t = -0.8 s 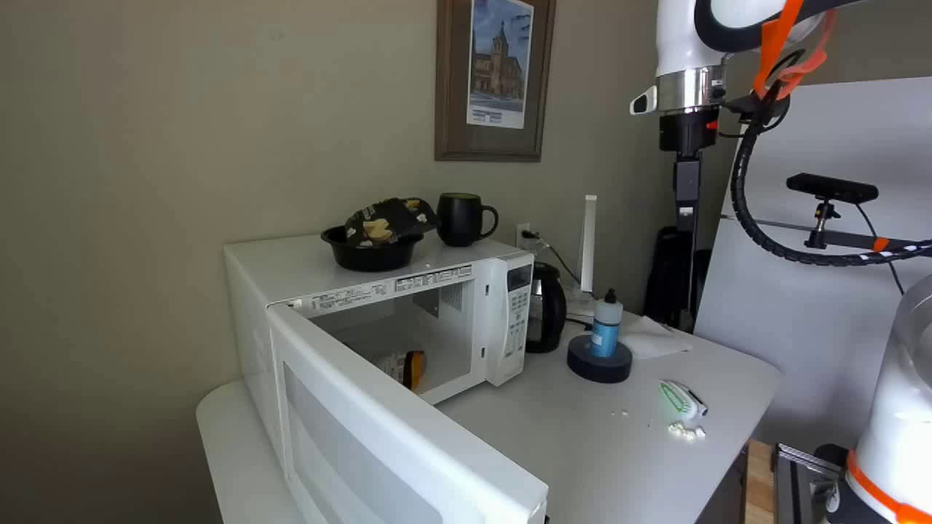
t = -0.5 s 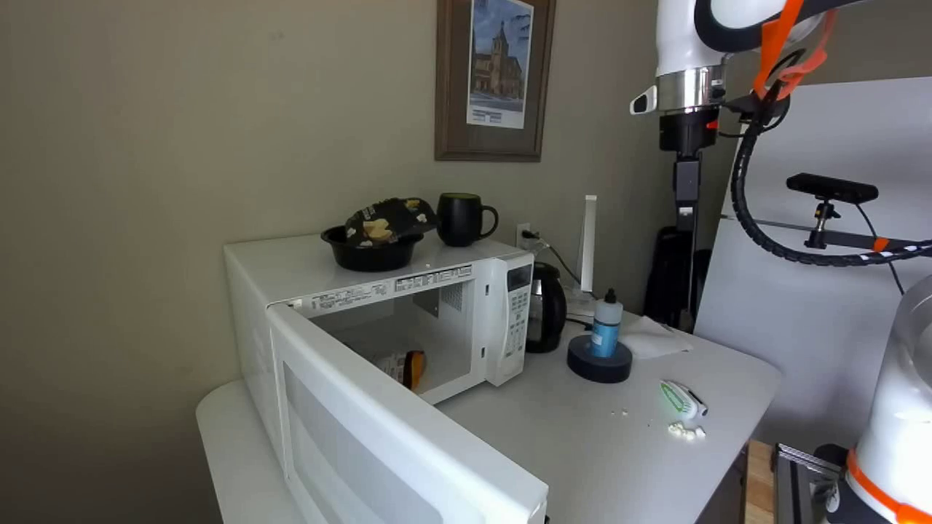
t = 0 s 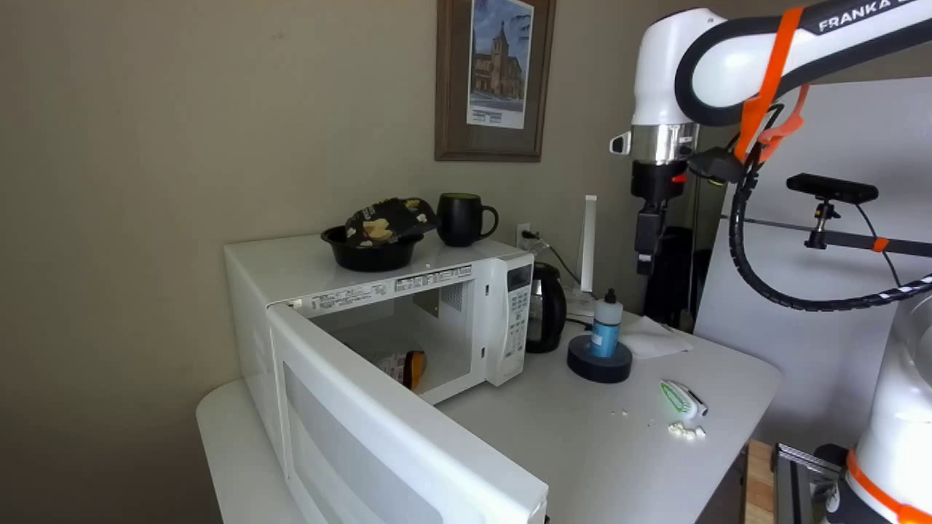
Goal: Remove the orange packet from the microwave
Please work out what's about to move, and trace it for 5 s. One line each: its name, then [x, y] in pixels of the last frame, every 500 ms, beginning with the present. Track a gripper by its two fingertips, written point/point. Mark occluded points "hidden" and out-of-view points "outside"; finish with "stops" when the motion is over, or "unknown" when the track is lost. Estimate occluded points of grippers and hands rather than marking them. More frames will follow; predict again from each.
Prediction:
gripper: [653, 254]/[645, 273] [614, 296]/[603, 322] [613, 292]/[601, 317] [568, 313]/[552, 335] [519, 357]/[503, 385] [512, 377]/[496, 407] [469, 369]/[442, 390] [454, 352]/[424, 365] [441, 356]/[410, 368] [422, 365]/[402, 372] [409, 371]/[406, 372]

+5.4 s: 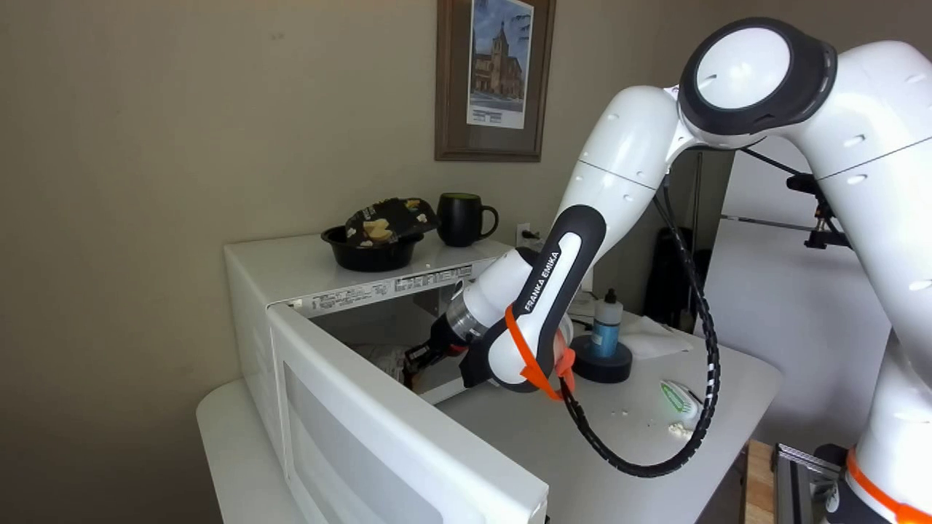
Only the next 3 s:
orange packet: [377, 370] [410, 363] [439, 367] [468, 371] [504, 374] [557, 371] [591, 360]
gripper: [405, 375]/[405, 376] [424, 369]/[424, 369] [471, 364]/[471, 364] [493, 359]/[492, 359] [534, 370]/[534, 370] [584, 366]/[584, 366] [615, 351]/[613, 350]

